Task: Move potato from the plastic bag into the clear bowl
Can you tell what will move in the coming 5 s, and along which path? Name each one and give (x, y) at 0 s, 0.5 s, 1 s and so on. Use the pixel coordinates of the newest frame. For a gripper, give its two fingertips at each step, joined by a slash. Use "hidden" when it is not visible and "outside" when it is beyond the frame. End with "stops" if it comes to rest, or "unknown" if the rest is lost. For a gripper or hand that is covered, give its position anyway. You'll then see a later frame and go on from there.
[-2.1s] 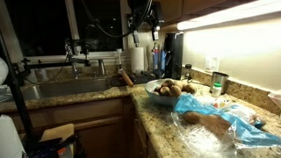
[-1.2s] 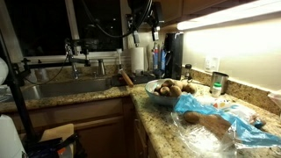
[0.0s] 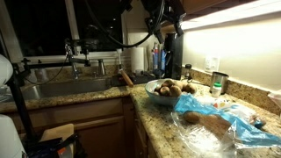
gripper: (181, 35)/(164, 42) (188, 44)/(171, 49) (195, 51)/(177, 55) (194, 60)/(177, 62) (200, 78)/(182, 77) (203, 91)/(185, 86) (206, 93)/(187, 88) (205, 98)/(187, 91) (207, 114)/(189, 105) (204, 118)/(187, 109) (204, 120)/(187, 110)

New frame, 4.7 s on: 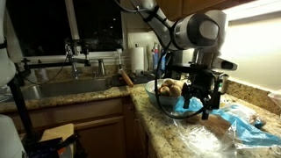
gripper: (204, 119)/(187, 109) (204, 120)/(187, 110) (204, 122)/(186, 111) (201, 121)/(183, 110) (199, 123)/(182, 111) (199, 122)/(182, 110) (199, 122)/(182, 110) (200, 122)/(183, 111) (205, 121)/(187, 111) (202, 120)/(191, 114) (197, 118)/(194, 116)

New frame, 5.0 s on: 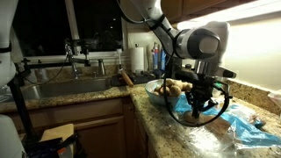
gripper: (197, 118)/(194, 116) (196, 116)/(194, 115) (195, 114)/(194, 114) (195, 112)/(193, 111) (195, 111)/(194, 110) (195, 112)/(193, 112) (196, 113)/(195, 112) (200, 116)/(191, 110) (205, 117)/(188, 106) stops

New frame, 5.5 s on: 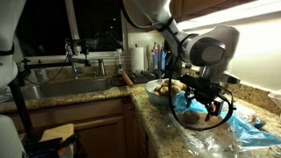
brown potato: (191, 117) (192, 117) (193, 117) (194, 118) (194, 118) (193, 118) (193, 118) (196, 119) stops
gripper: (206, 120)/(189, 109) (207, 122)/(189, 111) (206, 121)/(190, 111) (203, 118)/(193, 112) (202, 116)/(201, 115) (203, 117)/(201, 116) (206, 116)/(199, 112) (209, 117)/(194, 107) (209, 118)/(191, 106) (208, 120)/(191, 108) (209, 124)/(191, 112)

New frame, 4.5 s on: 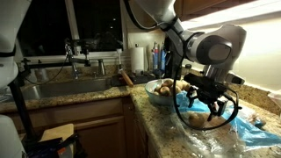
brown potato: (196, 120) (196, 120) (197, 120) (198, 121) (201, 115) (201, 108) (199, 100) (193, 92) (189, 83) (186, 76) (183, 71)
gripper: (208, 120)/(191, 108) (209, 125)/(191, 112) (207, 126)/(193, 115) (205, 125)/(194, 117) (208, 120)/(197, 112) (210, 109)/(197, 103) (207, 102)/(194, 98) (202, 92)/(189, 90) (195, 83)/(184, 82) (192, 76)/(180, 75) (189, 70)/(178, 69)

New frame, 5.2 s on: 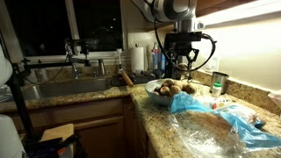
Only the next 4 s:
brown potato: (183, 69) (181, 75) (180, 78) (180, 80) (179, 82) (179, 83) (180, 84) (179, 85) (178, 86)
gripper: (188, 69)/(177, 68) (187, 75)/(176, 74) (185, 79)/(175, 78) (185, 82)/(175, 81) (185, 82)/(175, 81) (187, 82)/(171, 81) (188, 83)/(171, 81) (186, 84)/(170, 83) (186, 85)/(169, 84)

